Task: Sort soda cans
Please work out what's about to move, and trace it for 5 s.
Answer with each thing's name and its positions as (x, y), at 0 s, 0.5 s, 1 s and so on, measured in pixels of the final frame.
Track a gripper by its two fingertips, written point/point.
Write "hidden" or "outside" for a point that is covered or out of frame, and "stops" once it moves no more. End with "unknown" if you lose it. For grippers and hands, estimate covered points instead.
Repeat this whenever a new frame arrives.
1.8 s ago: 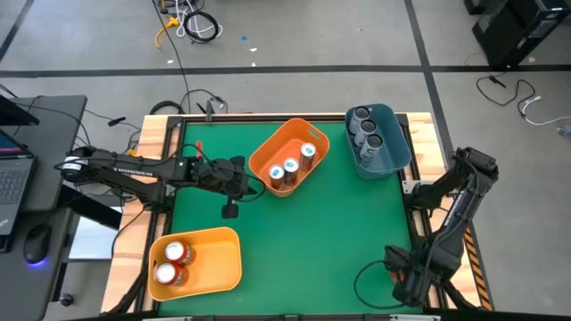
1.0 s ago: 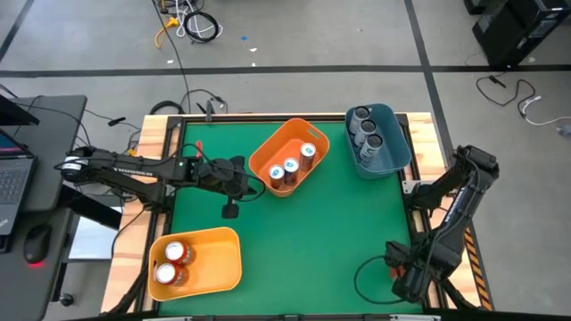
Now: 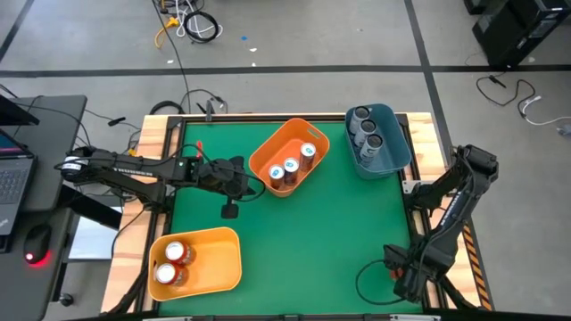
yellow tray: (195, 263) (195, 263) (195, 263) (195, 263) (195, 263) (195, 263) (209, 259) (233, 251) (251, 246) (255, 245) (259, 244)
red soda can: (400, 273) hidden (339, 234) (335, 228) (333, 224) (333, 223) (335, 222) (339, 222) stops
red soda can: (179, 253) (179, 253) (179, 253) (179, 253) (179, 253) (179, 253) (193, 247) (215, 239) (232, 234) (236, 233) (241, 233)
red soda can: (170, 274) (170, 274) (170, 274) (170, 274) (170, 274) (170, 274) (184, 268) (207, 260) (225, 255) (229, 254) (233, 253)
robot's left gripper: (255, 194)/(255, 194) (251, 190)/(251, 190) (229, 201)/(229, 201) (222, 233)/(222, 234) (225, 222)/(227, 233) (223, 225)/(223, 237) (236, 230)/(236, 231) (265, 215)/(265, 215) (288, 218)/(288, 218) (291, 216)/(290, 217) (292, 203)/(292, 211)
robot's right gripper: (407, 285)/(414, 264) (400, 280)/(404, 262) (350, 244)/(350, 225) (344, 233)/(340, 215) (343, 230)/(339, 211) (343, 230)/(339, 211) (345, 229)/(341, 211) (348, 229)/(344, 210) stops

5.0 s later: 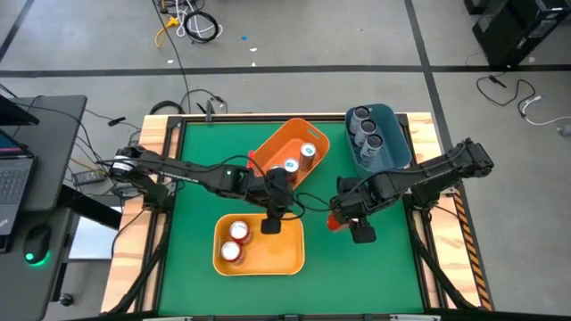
red soda can: (341, 221) (321, 220) (301, 219) (284, 224) (278, 229) (277, 231) (277, 233) (276, 236) (275, 235) (276, 230) (280, 229)
robot's left gripper: (292, 203)/(292, 211) (267, 183)/(268, 191) (240, 186)/(241, 190) (247, 205)/(247, 206) (258, 227)/(258, 227) (261, 221)/(261, 221) (270, 230)/(270, 230) (274, 227)/(274, 227) (266, 235)/(266, 235) (265, 239)/(265, 239) (273, 240)/(273, 240)
robot's right gripper: (351, 228)/(347, 210) (348, 228)/(344, 209) (318, 222)/(316, 203) (297, 231)/(292, 212) (287, 235)/(282, 216) (285, 235)/(280, 216) (289, 241)/(283, 222) (288, 242)/(282, 224) (283, 239)/(278, 219) (283, 235)/(278, 217) (282, 242)/(275, 222)

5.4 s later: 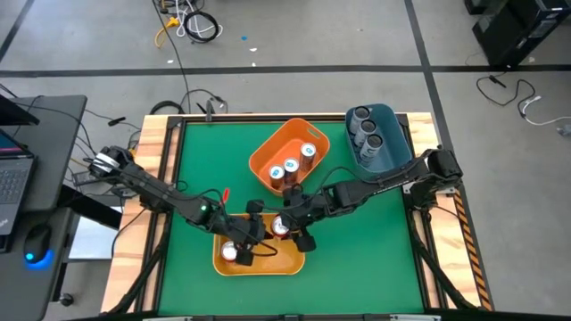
slim brown can: (277, 177) (277, 177) (277, 177) (277, 177) (277, 177) (277, 177) (277, 177) (280, 178) (285, 181) (285, 169) (285, 168)
robot's left gripper: (273, 237)/(273, 237) (271, 230)/(271, 230) (270, 229)/(270, 229) (266, 222)/(266, 222) (250, 200)/(250, 200) (241, 171)/(241, 171) (246, 161)/(246, 161) (258, 169)/(258, 169) (262, 178)/(262, 178) (266, 180)/(266, 180) (263, 174)/(263, 174)
robot's right gripper: (281, 239)/(277, 220) (283, 239)/(279, 220) (283, 241)/(278, 220) (283, 238)/(278, 216) (309, 206)/(307, 188) (315, 189)/(315, 188) (308, 197)/(308, 197) (295, 193)/(295, 193) (294, 197)/(294, 197) (302, 185)/(302, 185) (327, 171)/(327, 171)

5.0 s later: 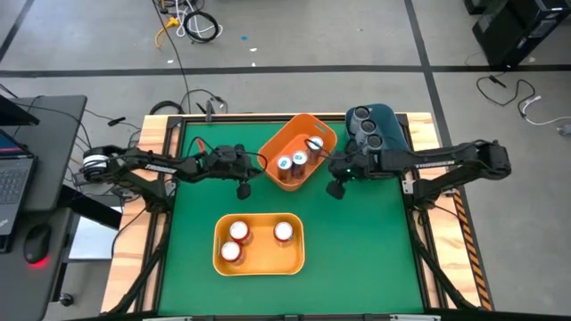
yellow tray: (259, 244) (259, 244) (259, 244) (259, 244) (259, 244) (259, 244) (259, 244) (259, 244) (256, 241) (255, 230) (256, 221)
orange basket: (297, 152) (295, 149) (297, 148) (307, 145) (317, 141) stops
red soda can: (241, 233) (241, 233) (241, 233) (241, 233) (241, 233) (241, 233) (241, 233) (241, 233) (241, 227) (247, 212) (254, 199)
red soda can: (233, 253) (233, 253) (233, 253) (233, 253) (233, 253) (233, 253) (233, 253) (233, 253) (231, 246) (231, 226) (236, 207)
slim brown can: (285, 168) (285, 166) (291, 165) (308, 163) (321, 159) stops
slim brown can: (299, 164) (298, 161) (303, 159) (317, 153) (327, 148) stops
slim brown can: (314, 150) (311, 146) (312, 141) (319, 135) (326, 129) stops
robot's left gripper: (263, 174)/(263, 174) (248, 163)/(248, 163) (262, 163)/(262, 163) (284, 171)/(284, 171) (295, 161)/(295, 161) (285, 158)/(285, 158) (251, 214)/(251, 214) (246, 289)/(246, 289) (240, 272)/(240, 272) (230, 250)/(230, 250) (233, 220)/(233, 220)
robot's right gripper: (327, 171)/(327, 171) (325, 161)/(325, 161) (323, 139)/(323, 139) (327, 166)/(327, 166) (358, 176)/(358, 176) (351, 175)/(351, 175) (326, 193)/(326, 193) (321, 207)/(321, 207) (321, 208)/(321, 208) (309, 224)/(309, 224) (298, 233)/(298, 233)

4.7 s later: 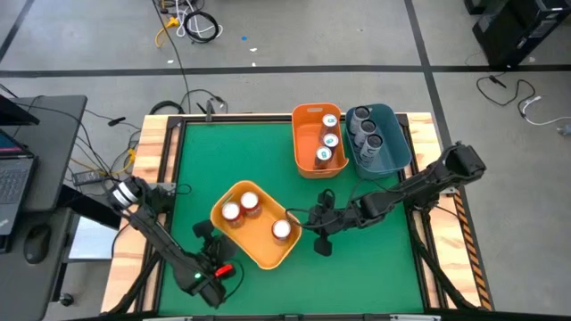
red soda can: (251, 204) (256, 196) (256, 196) (256, 196) (256, 196) (256, 196) (256, 196) (257, 195) (264, 206) (266, 212) (265, 213)
red soda can: (233, 214) (237, 202) stops
robot's left gripper: (228, 238)/(228, 238) (236, 213)/(236, 213) (233, 191)/(233, 191) (247, 184)/(249, 190) (256, 182)/(256, 183) (255, 182)/(260, 197) (255, 181)/(260, 200) (253, 188)/(257, 204) (259, 197)/(261, 213) (263, 204)/(265, 222) (264, 197)/(266, 218)
robot's right gripper: (304, 228)/(304, 228) (298, 236)/(298, 236) (297, 234)/(297, 234) (297, 228)/(297, 228) (297, 222)/(297, 222) (301, 219)/(301, 219) (302, 214)/(302, 214) stops

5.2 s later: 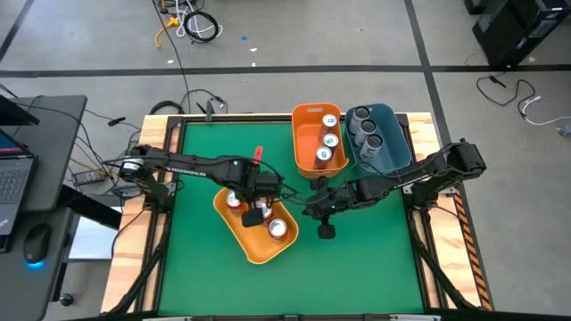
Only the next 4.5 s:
red soda can: (237, 202) (237, 202) (237, 202) (243, 198) (249, 194) (252, 192) (252, 192) (253, 191) (258, 188) (263, 185)
robot's left gripper: (255, 191)/(258, 213) (234, 182)/(239, 205) (230, 191)/(233, 212) (236, 193)/(237, 211) (246, 185)/(246, 202) (250, 181)/(250, 203) (243, 174)/(243, 195) (231, 193)/(232, 197) (223, 218)/(223, 219) (227, 194)/(227, 194)

